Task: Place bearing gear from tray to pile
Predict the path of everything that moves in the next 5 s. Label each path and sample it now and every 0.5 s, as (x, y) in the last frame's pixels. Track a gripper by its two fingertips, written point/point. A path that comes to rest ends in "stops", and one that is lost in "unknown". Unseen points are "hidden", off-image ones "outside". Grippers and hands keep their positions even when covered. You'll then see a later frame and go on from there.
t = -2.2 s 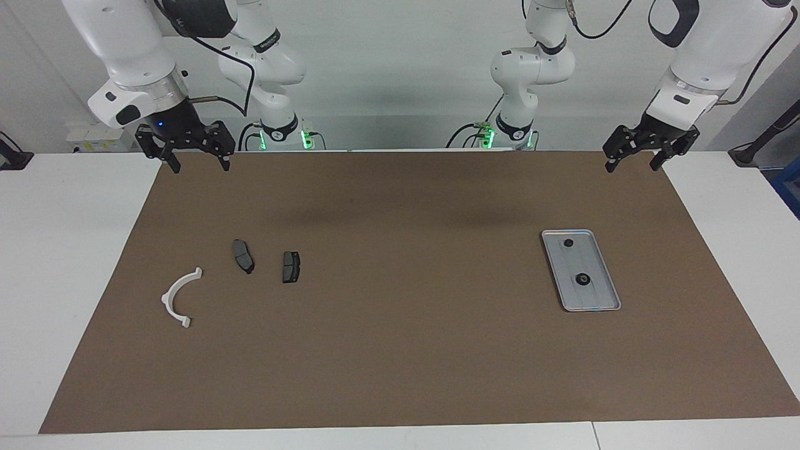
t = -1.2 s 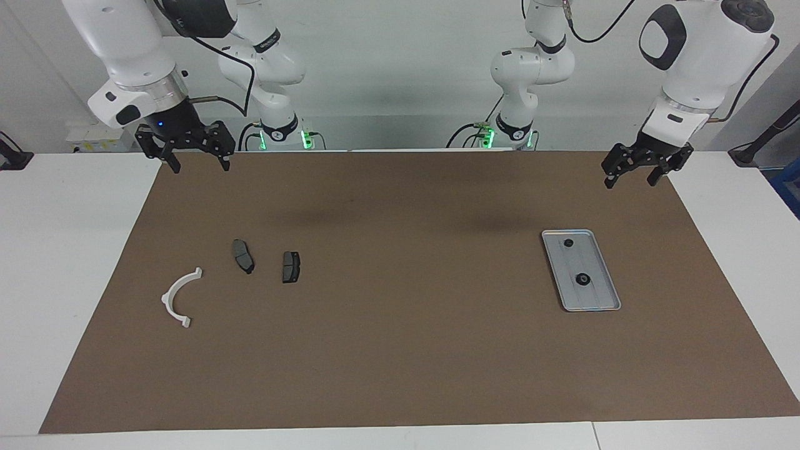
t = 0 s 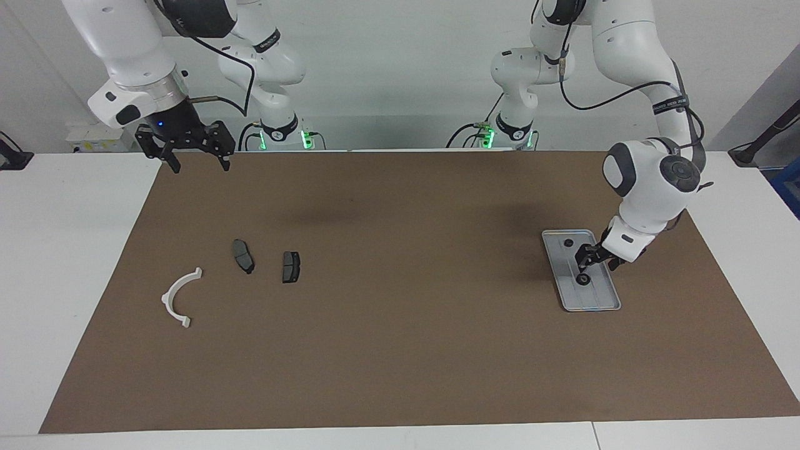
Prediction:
large black bearing gear: (582, 279) (582, 279) (582, 279) (568, 277) (523, 272) (451, 264) stops
robot's left gripper: (584, 269)/(611, 267) (574, 280)/(600, 276) (573, 280)/(596, 277) (577, 280)/(588, 278) (512, 274)/(522, 269) (449, 268)/(459, 262) (443, 266)/(454, 260) (471, 268)/(498, 253) (557, 262)/(589, 258) (566, 261)/(599, 260) (568, 264)/(601, 263)
robot's right gripper: (179, 170)/(225, 168) (180, 170)/(225, 168) (185, 170)/(230, 168) (190, 172)/(237, 169) (192, 172)/(239, 169) (192, 172)/(238, 169) (192, 173)/(237, 169) (195, 172)/(241, 170) (263, 176)/(304, 180) (355, 207)/(390, 216) (393, 240)/(427, 252)

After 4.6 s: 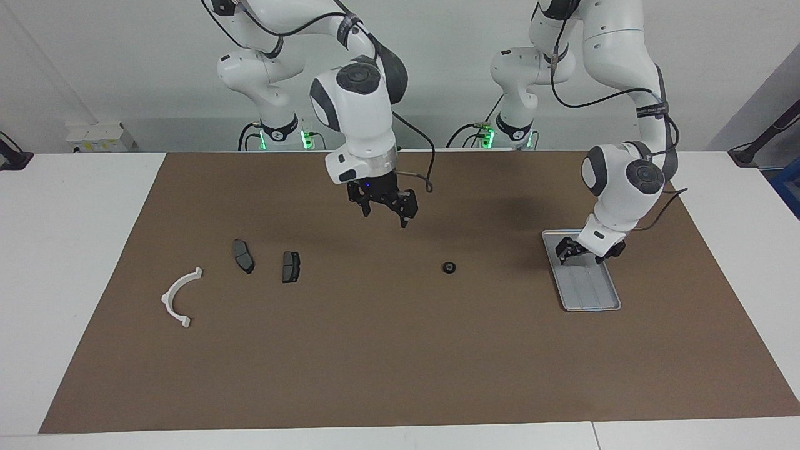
large black bearing gear: (449, 267) (449, 267) (449, 267) (449, 267) (449, 267) (449, 267) (449, 267) (446, 267) (397, 266) (291, 272) (234, 303)
small black bearing gear: (568, 243) (568, 243) (568, 243) (568, 243) (568, 243) (568, 243) (568, 243) (568, 243) (568, 243) (552, 245) (496, 252)
robot's left gripper: (565, 262)/(597, 261) (569, 265)/(602, 263) (567, 260)/(597, 258) (566, 255)/(595, 253) (565, 250)/(587, 248) (560, 243)/(582, 241) (558, 243)/(580, 241) (560, 245)/(579, 243) (562, 243)/(574, 241) (562, 249)/(569, 247) (487, 256)/(494, 253)
robot's right gripper: (368, 216)/(402, 226) (402, 246)/(435, 258) (424, 257)/(457, 270) (435, 259)/(467, 270) (438, 264)/(465, 272) (440, 268)/(465, 275) (443, 270)/(460, 275) (446, 270)/(458, 273) (398, 275)/(411, 278) (272, 275)/(289, 273) (224, 311)/(240, 308)

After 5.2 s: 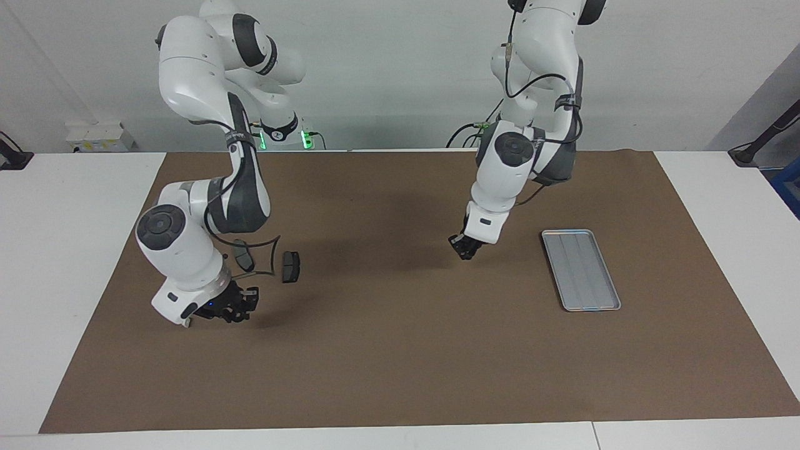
small black bearing gear: (464, 255) (427, 263) (431, 267) (432, 267) (432, 267) (432, 267) (432, 267) (432, 267) (432, 267) (432, 267) (390, 280)
robot's left gripper: (456, 259)/(463, 256) (425, 266)/(432, 263) (429, 270)/(436, 267) (435, 274)/(454, 264) (535, 235)/(563, 218) (584, 188)/(615, 175) (588, 186)/(619, 173) (592, 183)/(627, 176) (582, 181)/(620, 177) stops
robot's right gripper: (233, 322)/(248, 319) (234, 335)/(249, 331) (232, 334)/(254, 330) (261, 293)/(301, 289) (348, 249)/(385, 257) (406, 239)/(439, 251) (415, 256)/(446, 269) (418, 263)/(447, 274) (426, 268)/(443, 275) (430, 272)/(437, 275) (376, 281)/(385, 283)

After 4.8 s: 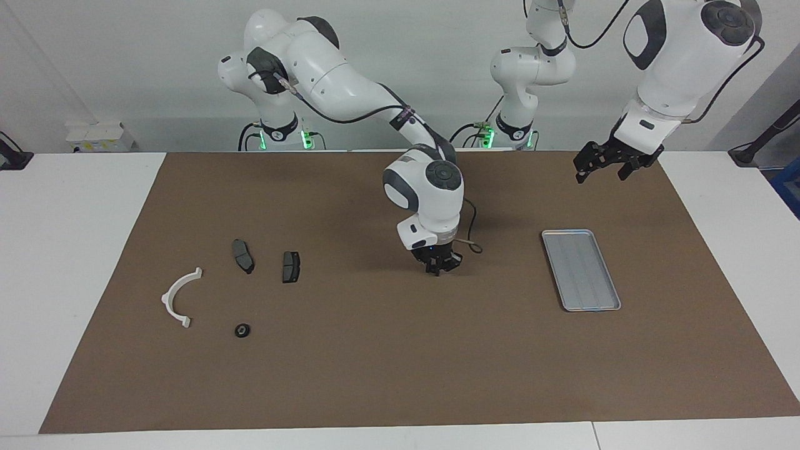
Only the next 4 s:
small black bearing gear: (432, 267) (320, 301) (277, 321) stops
robot's right gripper: (414, 273)/(422, 276) (296, 302)/(306, 302) (269, 327)/(278, 326) (271, 328)/(282, 327) (251, 325)/(290, 321) (220, 306)/(263, 302) (196, 253)/(243, 247) (162, 176)/(212, 172) (175, 161)/(222, 159)

